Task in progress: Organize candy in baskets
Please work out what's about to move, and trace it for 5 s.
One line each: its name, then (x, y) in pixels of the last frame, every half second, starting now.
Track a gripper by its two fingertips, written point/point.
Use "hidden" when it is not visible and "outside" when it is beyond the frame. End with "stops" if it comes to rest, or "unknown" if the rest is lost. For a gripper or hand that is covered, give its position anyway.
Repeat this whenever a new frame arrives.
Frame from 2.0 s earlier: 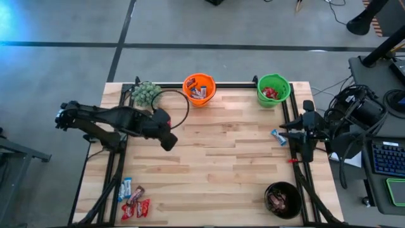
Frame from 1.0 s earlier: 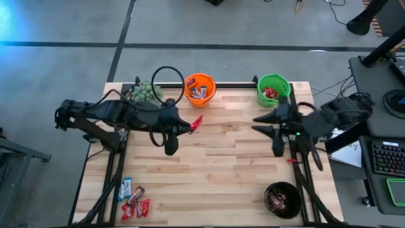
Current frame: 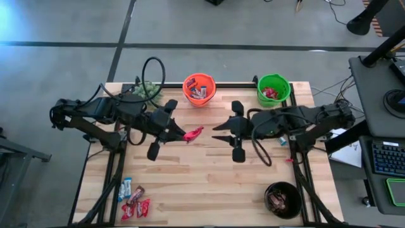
red candy packet: (193, 134) (195, 136) (197, 135) (200, 134) (202, 130) (202, 125) (208, 113) (227, 93) (240, 83) (253, 74) (264, 70)
robot's left gripper: (191, 139)/(191, 139) (192, 141)/(192, 141) (194, 141)/(194, 141) (197, 137)/(197, 137) (198, 129)/(198, 129) (199, 127)/(199, 127) (199, 115)/(199, 116) (191, 114)/(190, 119) (186, 105)/(186, 110) (177, 89)/(178, 94) (168, 76)/(170, 80)
robot's right gripper: (213, 136)/(213, 130) (209, 135)/(209, 129) (208, 132)/(207, 126) (208, 134)/(207, 128) (205, 136)/(204, 130) (203, 125)/(203, 124) (211, 116)/(211, 115) (230, 96)/(230, 95) (243, 86)/(243, 86) (255, 75)/(256, 75) (265, 69)/(265, 69)

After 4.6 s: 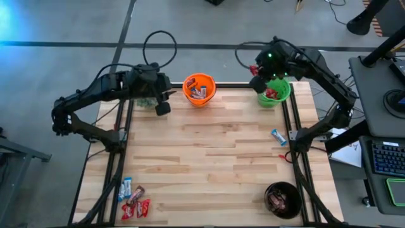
red candy packet: (256, 71) (266, 69) (274, 80) (274, 87) (272, 92) stops
robot's left gripper: (175, 86)/(176, 91) (166, 73)/(168, 77) (166, 72)/(167, 76) (166, 72)/(167, 76) (166, 72)/(167, 76) (165, 72)/(167, 76) (163, 76)/(165, 80) (163, 78)/(165, 82) (161, 80)/(163, 84) stops
robot's right gripper: (258, 73)/(258, 73) (267, 69)/(267, 69) (272, 77)/(272, 77) (273, 82)/(273, 82) (271, 83)/(274, 81) (271, 78)/(274, 76) (267, 82)/(270, 80) (266, 94)/(269, 92) (272, 112)/(274, 110) (280, 124)/(282, 122) (277, 128)/(280, 125)

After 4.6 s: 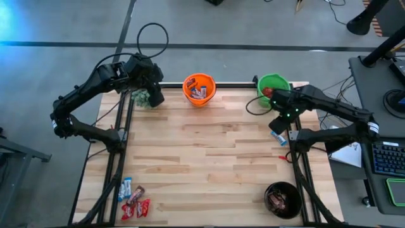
robot's left gripper: (162, 82)/(164, 85) (162, 82)/(164, 85) (160, 84)/(162, 88) (159, 86)/(160, 90) (159, 87)/(160, 90) (150, 112)/(151, 116) (146, 136)/(148, 144) (142, 162)/(145, 169) (134, 180)/(139, 187) (127, 190)/(132, 197) (128, 195)/(132, 203)
robot's right gripper: (280, 125)/(282, 123) (277, 129)/(280, 126) (277, 132)/(281, 129) (276, 135)/(280, 131) (261, 124)/(265, 121) (248, 126)/(251, 122) (253, 124)/(256, 119) (255, 124)/(257, 119) (262, 124)/(264, 119) stops

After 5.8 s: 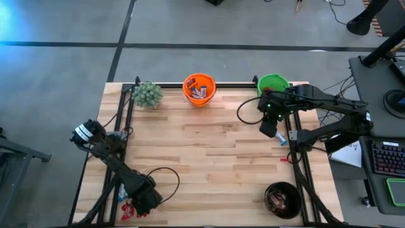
brown candy bar: (135, 196) (135, 197) hidden hidden (173, 141) (192, 131) (202, 128) (209, 124) (211, 124) stops
robot's left gripper: (130, 196)/(133, 202) (130, 199)/(130, 200) (135, 202)/(135, 202) (155, 174)/(155, 174) (173, 142)/(173, 142) (194, 132)/(194, 132) (202, 130)/(202, 130) (210, 126)/(210, 126) (212, 124)/(212, 124) stops
robot's right gripper: (262, 123)/(265, 118) (262, 123)/(265, 118) (259, 122)/(261, 117) (245, 126)/(246, 121) (233, 125)/(233, 120) (219, 123)/(219, 117) (212, 124)/(211, 119) (212, 126)/(210, 121) (210, 125)/(210, 119) (208, 124)/(208, 121) (208, 123)/(208, 123)

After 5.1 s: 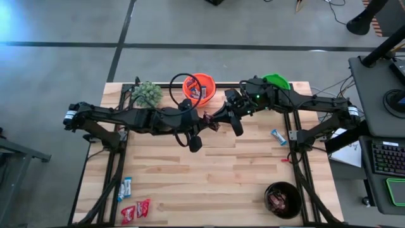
brown candy bar: (211, 122) (212, 122) (225, 129) (242, 138) (257, 153) (270, 170) (281, 185) (280, 195) (278, 200) stops
robot's left gripper: (213, 121)/(213, 121) (212, 118)/(213, 123) (209, 117)/(211, 125) (208, 117)/(210, 125) (206, 119)/(208, 127) stops
robot's right gripper: (208, 122)/(208, 122) (209, 121)/(209, 121) (222, 125)/(222, 125) (242, 135)/(242, 135) (255, 153)/(255, 153) (271, 171)/(271, 171) (283, 185)/(283, 185) (286, 201)/(287, 201) (288, 205)/(289, 201) (287, 170)/(290, 167) (286, 154)/(289, 152)

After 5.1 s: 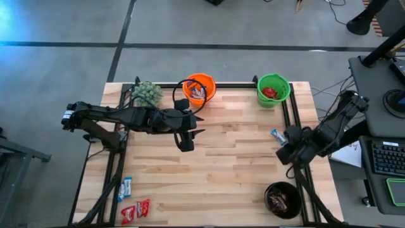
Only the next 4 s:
robot's right gripper: (285, 150)/(287, 148) (281, 132)/(283, 131) (281, 124)/(283, 123) (277, 128)/(279, 127) (275, 136)/(276, 134) (270, 135)/(272, 134) (270, 135)/(272, 133) (270, 132)/(274, 130) (274, 134)/(280, 130)

